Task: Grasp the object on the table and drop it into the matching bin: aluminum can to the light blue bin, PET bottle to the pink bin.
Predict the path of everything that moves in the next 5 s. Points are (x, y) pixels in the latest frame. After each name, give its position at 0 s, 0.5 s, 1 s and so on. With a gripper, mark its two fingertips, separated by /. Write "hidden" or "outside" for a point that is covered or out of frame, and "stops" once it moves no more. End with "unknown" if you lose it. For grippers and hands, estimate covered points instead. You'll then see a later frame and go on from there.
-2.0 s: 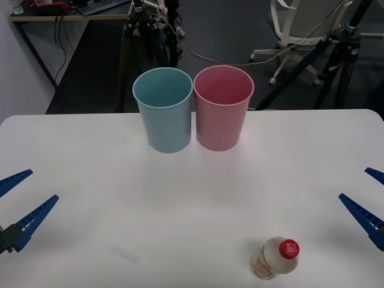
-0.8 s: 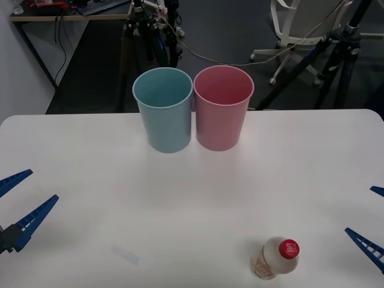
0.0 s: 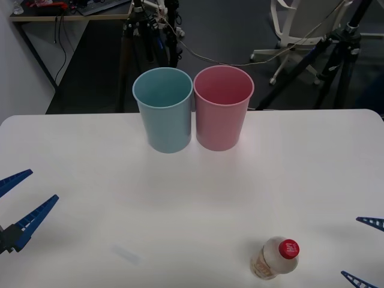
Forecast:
PET bottle with red cap: (274, 258) (274, 258) (274, 258) (274, 258) (274, 258) (274, 258) (272, 256) (277, 257) (291, 241) (305, 214) (314, 177)
robot's right gripper: (347, 271)/(361, 222) outside/(337, 246) outside/(314, 254) outside/(295, 246) (273, 287)/(276, 239) (258, 284)/(261, 235) (257, 267)/(258, 246) (262, 262)/(263, 250) (276, 250)/(278, 239) (288, 220)/(292, 210) (295, 179)/(301, 170)

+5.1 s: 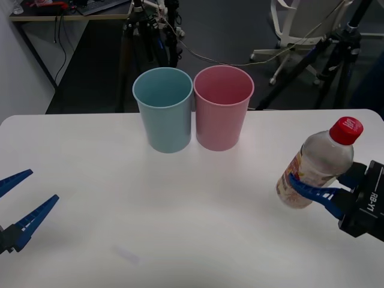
PET bottle with red cap: (316, 166) (321, 110) (301, 66) (266, 41) (244, 31) (239, 25) (234, 29) (231, 34) (230, 37) (227, 54) (220, 93)
robot's right gripper: (294, 168)/(299, 159) (292, 118)/(298, 109) (281, 64)/(289, 56) (244, 41)/(252, 34) (225, 30)/(233, 25) (223, 25)/(230, 21) (221, 29)/(228, 26) (218, 38)/(225, 34) (217, 39)/(224, 35) (218, 39)/(224, 36) (208, 41)/(237, 26)

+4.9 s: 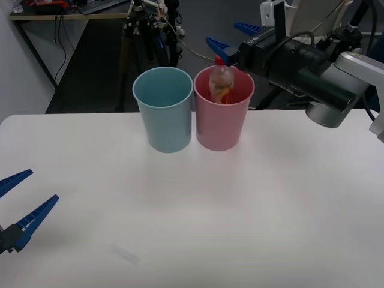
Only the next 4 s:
PET bottle with red cap: (220, 90) (221, 100) (221, 110) (221, 118) stops
robot's right gripper: (210, 40)/(234, 28) (208, 41)/(238, 25) (211, 39)/(240, 23) (223, 43)/(252, 27) (242, 64)/(268, 46) (271, 96)/(296, 78) (301, 131)/(326, 113) (313, 164)/(337, 143) (323, 174)/(348, 152)

